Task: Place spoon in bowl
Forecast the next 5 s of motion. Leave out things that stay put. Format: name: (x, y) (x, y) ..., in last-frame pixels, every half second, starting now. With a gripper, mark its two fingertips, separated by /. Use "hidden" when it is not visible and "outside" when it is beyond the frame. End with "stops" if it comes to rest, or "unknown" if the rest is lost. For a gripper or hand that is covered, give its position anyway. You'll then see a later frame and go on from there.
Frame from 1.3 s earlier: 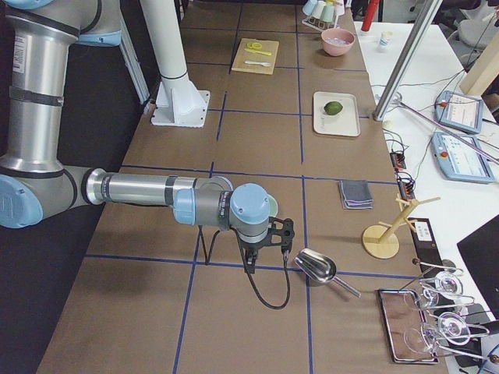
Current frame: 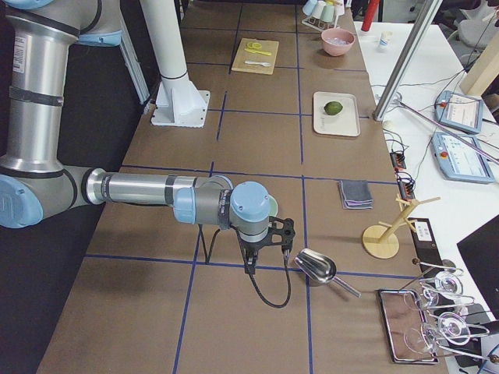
light green bowl: (260, 209) (260, 209) (260, 209) (260, 209) (260, 209) (260, 209) (260, 209) (260, 209) (264, 196) (273, 162) (281, 132)
robot's right gripper: (256, 238)/(252, 267) (259, 235)/(256, 263) (266, 229)/(265, 257) (268, 223)/(265, 249) (263, 211)/(258, 235) (262, 210)/(259, 232) (264, 210)/(261, 231) (263, 215)/(261, 229) (262, 218)/(261, 220) (270, 191)/(270, 192) (278, 145)/(278, 146)

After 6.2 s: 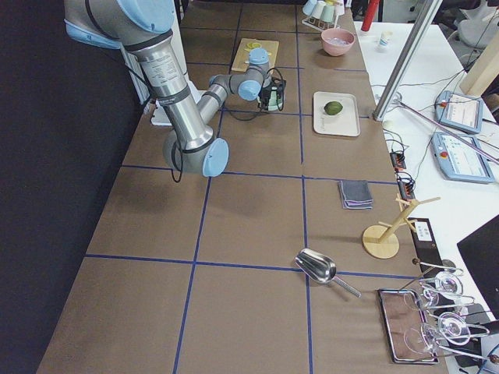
robot's left gripper: outside outside outside outside outside outside/(274, 6) (268, 21)/(268, 28) (264, 40)/(263, 49) (263, 53)/(262, 62) stops
robot's right gripper: (267, 108)/(267, 108) (267, 109)/(267, 110) (267, 109)/(266, 111) (269, 103)/(264, 114) (269, 99)/(263, 113) (271, 99)/(265, 112) (281, 103)/(278, 117) (289, 118)/(291, 133) (292, 131)/(296, 147) stops

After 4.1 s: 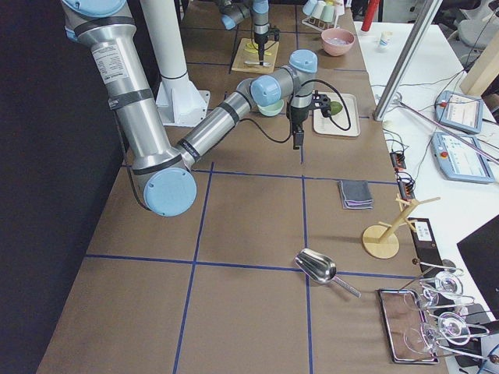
white plastic spoon: (258, 63) (258, 63) (258, 63) (258, 63) (258, 63) (258, 63) (258, 63) (257, 60) (257, 59) (261, 75) (265, 92)
robot's left gripper: (262, 54)/(262, 63) (261, 56)/(261, 64) (261, 57)/(260, 65) (260, 58)/(260, 66) (259, 60)/(259, 66) (259, 61)/(259, 65) (259, 62)/(259, 64) (258, 60)/(258, 61) (257, 57)/(257, 58) (262, 77)/(262, 78) (266, 93)/(267, 94)
robot's right gripper: (293, 131)/(296, 148) (293, 131)/(296, 148) (293, 132)/(296, 149) (293, 133)/(296, 150) (293, 133)/(296, 150) (293, 133)/(296, 150) (293, 133)/(296, 150) (293, 132)/(296, 149) (294, 133)/(297, 151) (294, 150)/(298, 169) (291, 169)/(296, 191)

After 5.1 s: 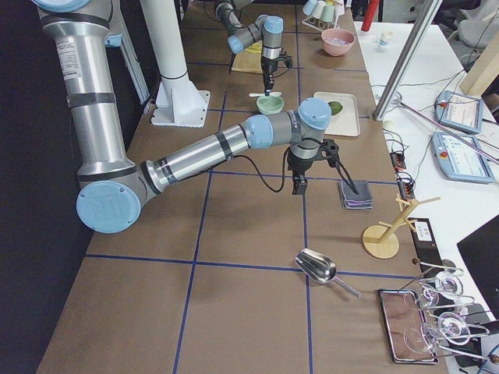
white plastic spoon: (266, 94) (265, 99) (264, 103) stops
robot's left gripper: (266, 94)/(267, 95) (267, 95)/(267, 97) (265, 89)/(269, 97) (270, 69)/(273, 77) (279, 37)/(279, 45) (288, 10)/(287, 17) outside outside outside stops
robot's right gripper: (291, 170)/(295, 192) (291, 171)/(295, 194) (291, 171)/(295, 194) (286, 181)/(290, 204) (282, 215)/(289, 242) (276, 238)/(282, 266) (281, 240)/(284, 269) stops

